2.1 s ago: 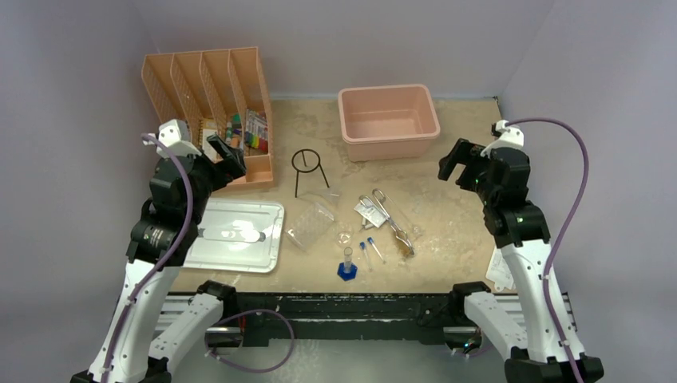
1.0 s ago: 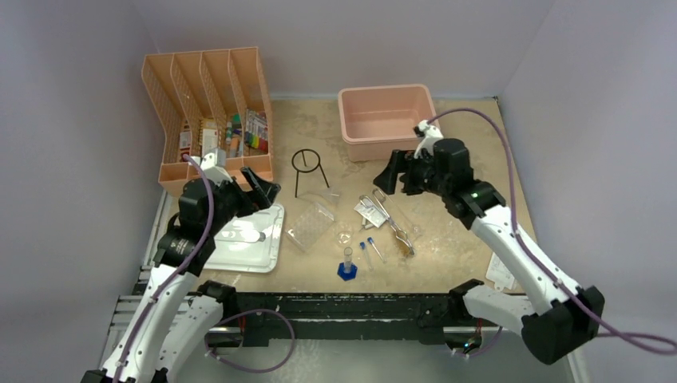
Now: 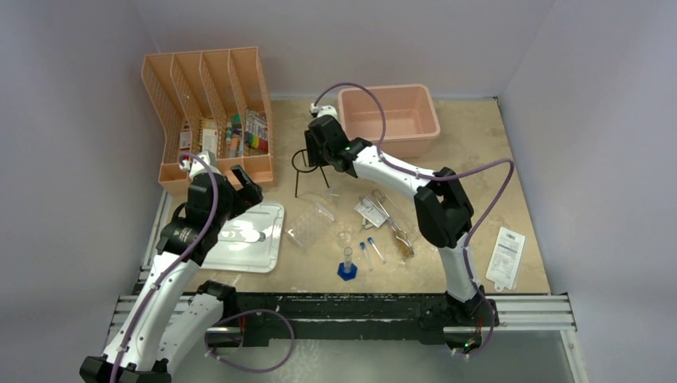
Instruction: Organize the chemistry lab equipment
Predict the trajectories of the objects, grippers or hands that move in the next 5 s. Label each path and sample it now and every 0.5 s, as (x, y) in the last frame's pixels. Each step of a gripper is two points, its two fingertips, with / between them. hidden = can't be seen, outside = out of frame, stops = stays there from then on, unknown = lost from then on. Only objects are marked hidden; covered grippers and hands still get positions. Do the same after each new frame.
black wire tripod stand: (309, 170) (309, 164) (307, 141) (336, 100) (378, 108) (367, 117) stops
robot's left gripper: (233, 202)/(260, 187) (231, 204)/(259, 190) (228, 204)/(256, 189) (229, 202)/(257, 188) (235, 198)/(262, 184) (237, 196)/(264, 182) (237, 196)/(265, 182) (236, 194)/(264, 181) (239, 192)/(267, 181) (248, 189)/(275, 179) (254, 188)/(278, 179)
robot's right gripper: (311, 157)/(325, 154) (316, 151)/(317, 151) (310, 130)/(310, 130) (370, 65)/(370, 65) (387, 104)/(387, 104) (374, 112)/(374, 112) (369, 109)/(370, 109) (365, 95)/(379, 96) (388, 106)/(408, 107) (387, 194)/(404, 193) (369, 202)/(385, 199)

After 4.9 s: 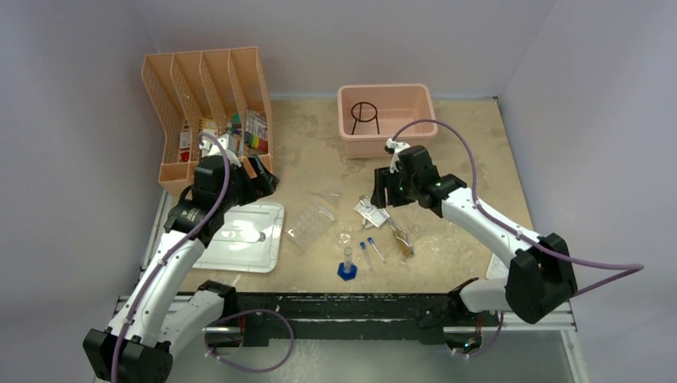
graduated cylinder with blue base: (347, 264) (347, 264) (347, 264) (343, 262) (340, 259) (342, 183) (383, 119) (379, 121) (374, 128) (371, 129) hidden
robot's left gripper: (253, 188)/(278, 179) (252, 187)/(277, 178) (250, 186)/(275, 177) (248, 186)/(273, 176) (248, 186)/(273, 176) (246, 185)/(271, 175) (245, 184)/(271, 174) (252, 182)/(277, 172) (255, 170)/(279, 158) (259, 166)/(283, 155) (261, 162)/(285, 152)
robot's right gripper: (372, 201)/(388, 198) (355, 230)/(370, 216) (339, 260)/(352, 240) (342, 252)/(347, 245) (343, 245)/(347, 240) (348, 170)/(353, 167) (399, 104)/(403, 105) (397, 106)/(400, 108) (390, 117)/(393, 120) (382, 111)/(387, 115) (386, 122)/(394, 127)

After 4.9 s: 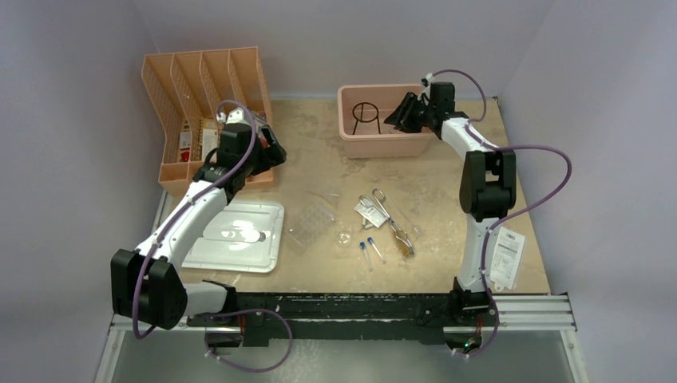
thin glass rod: (408, 221) (408, 221) (408, 221) (408, 221) (408, 221) (402, 215) (383, 198) (365, 181) (346, 176) (346, 175) (345, 169)
robot's left gripper: (261, 162)/(285, 152) (260, 163)/(285, 153) (261, 160)/(287, 151) (273, 164)/(299, 156) (277, 165)/(300, 157) (279, 165)/(302, 157) (281, 164)/(303, 156) (295, 160)/(317, 149) (322, 162)/(334, 154) (331, 161)/(335, 158) (334, 157)/(335, 156)
robot's right gripper: (385, 122)/(393, 127) (400, 114)/(417, 120) (403, 114)/(422, 116) (395, 205)/(408, 206) (396, 209)/(407, 208) (399, 211)/(405, 209) (402, 208)/(403, 207) (381, 174)/(382, 174) (345, 178)/(346, 177) (343, 177)/(343, 176) (339, 177)/(344, 173)

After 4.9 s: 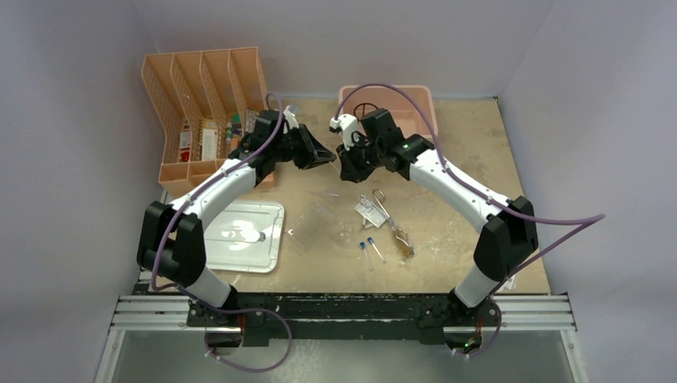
thin glass rod: (345, 172) (344, 144) (340, 108) (345, 97) (344, 94) (343, 91) (355, 96) (370, 105) (374, 117) (374, 127) (371, 131)
robot's left gripper: (334, 158)/(335, 157) (328, 132)/(329, 130) (320, 95)/(321, 94) (327, 88)/(328, 87) (325, 81)/(326, 79) (326, 81)/(327, 80) (323, 90)/(331, 81) (285, 113)/(302, 99) (258, 151)/(282, 139) (254, 158)/(279, 148) (250, 159)/(275, 149)
robot's right gripper: (341, 177)/(343, 175) (337, 143)/(355, 143) (362, 105)/(367, 121) (357, 74)/(356, 90) (355, 80)/(355, 98) (345, 88)/(345, 94) (352, 84)/(352, 85) (383, 103)/(383, 104) (387, 115)/(387, 116) (384, 123)/(385, 124) (384, 128)/(384, 129)

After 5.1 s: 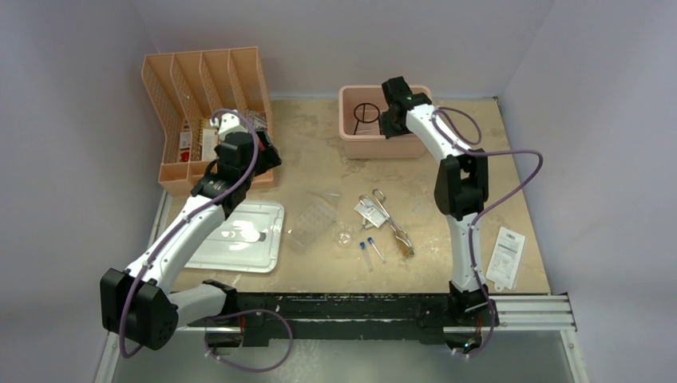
metal crucible tongs: (387, 218) (387, 218) (387, 218) (387, 218) (387, 218) (387, 218) (387, 218) (387, 218) (387, 214) (386, 205) (376, 189)
robot's left gripper: (249, 160)/(275, 150) (248, 160)/(274, 150) (248, 161)/(273, 150) (249, 161)/(275, 151) (255, 160)/(281, 151) (275, 163)/(299, 154) (277, 163)/(301, 154) (277, 163)/(301, 154) (277, 163)/(301, 154) (282, 164)/(305, 155) (328, 170)/(345, 159)
robot's right gripper: (385, 130)/(385, 131) (386, 125)/(386, 128) (386, 122)/(387, 127) (393, 105)/(398, 119) (401, 116)/(419, 125) (391, 207)/(410, 210) (385, 215)/(397, 213) (387, 216)/(395, 213) (388, 217)/(390, 215) (388, 204)/(390, 203) (377, 193)/(378, 191)

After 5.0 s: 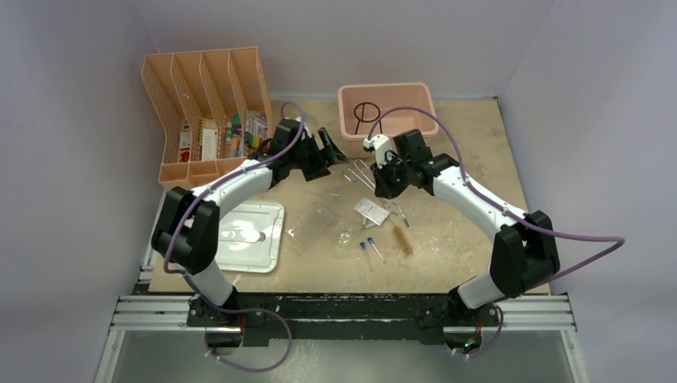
metal crucible tongs: (376, 188) (366, 189) (358, 166) (350, 127) (346, 98) (353, 96) (360, 93) (369, 93) (387, 108) (382, 112) (373, 116)
robot's left gripper: (330, 171)/(348, 159) (355, 168)/(356, 167) (342, 149)/(343, 148) (319, 103)/(319, 102) (316, 83)/(316, 82) (315, 80)/(315, 79) (319, 91)/(318, 82) (310, 113)/(314, 95) (292, 132)/(306, 116) (285, 147)/(301, 132) (276, 148)/(292, 133)
robot's right gripper: (376, 193)/(378, 191) (367, 193)/(368, 192) (363, 176)/(380, 168) (384, 118)/(394, 135) (390, 99)/(389, 122) (390, 81)/(388, 91) (393, 74)/(393, 74) (415, 75)/(415, 75) (426, 86)/(426, 86) (419, 88)/(419, 88) (403, 95)/(403, 95)

